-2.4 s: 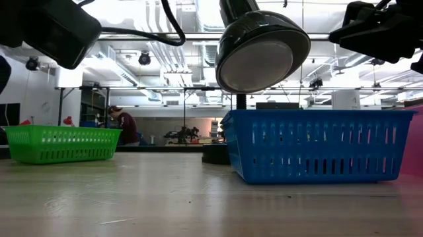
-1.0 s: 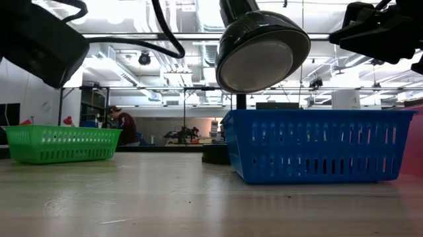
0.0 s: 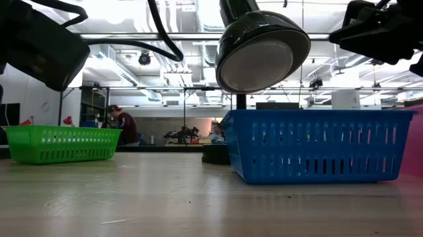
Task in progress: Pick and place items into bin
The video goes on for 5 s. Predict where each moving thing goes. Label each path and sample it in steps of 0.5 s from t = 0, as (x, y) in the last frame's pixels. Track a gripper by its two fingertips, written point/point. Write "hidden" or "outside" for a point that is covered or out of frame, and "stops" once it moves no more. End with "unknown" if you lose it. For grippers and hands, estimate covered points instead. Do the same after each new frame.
white plug adapter: hidden hidden hidden (162, 76) (231, 68) (247, 67) (258, 83) (264, 94) (264, 95) (263, 97) (270, 130)
robot's left gripper: outside outside outside (190, 71)/(194, 41) (236, 73)/(245, 58) (246, 66)/(257, 52) (260, 81)/(272, 71) (259, 85)/(271, 76) (259, 87)/(270, 79) (258, 90)/(269, 82) (257, 91)/(270, 82)

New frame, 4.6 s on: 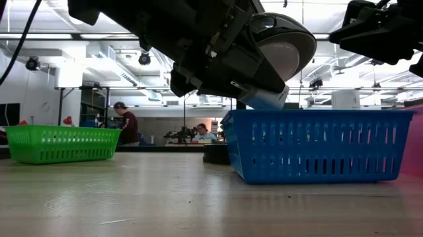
white plug adapter: (262, 97) (272, 138) (277, 155) (278, 159) stops
robot's left gripper: (258, 90)/(269, 83) (257, 91)/(271, 82) (260, 49)/(270, 34) outside (219, 7)/(220, 5) (147, 24)/(147, 24) (103, 34)/(103, 34) (98, 48)/(98, 48) (98, 54)/(98, 54) (100, 57)/(100, 57) (100, 57)/(100, 57)
robot's right gripper: (338, 44)/(330, 40) (338, 44)/(330, 40) (338, 44)/(330, 40) (338, 44)/(330, 40) (338, 44)/(330, 39) (338, 44)/(330, 39) (337, 36)/(329, 31) (335, 7)/(328, 6) outside (324, 3)/(317, 8) (323, 29)/(322, 30)

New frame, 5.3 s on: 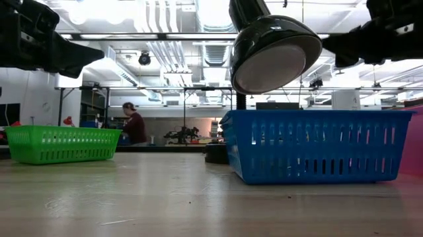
robot's left gripper: (100, 57)/(100, 57) (99, 53)/(99, 53) (95, 55)/(95, 55) (94, 55)/(94, 55) (93, 57)/(93, 57) (89, 56)/(89, 56) (90, 60)/(90, 60) (92, 60)/(92, 60) (93, 64)/(93, 64) stops
robot's right gripper: (321, 43)/(321, 43) (311, 63)/(311, 63) (322, 58)/(322, 58) (325, 45)/(325, 45) (332, 65)/(332, 65) (334, 59)/(334, 59) (331, 60)/(331, 60) stops

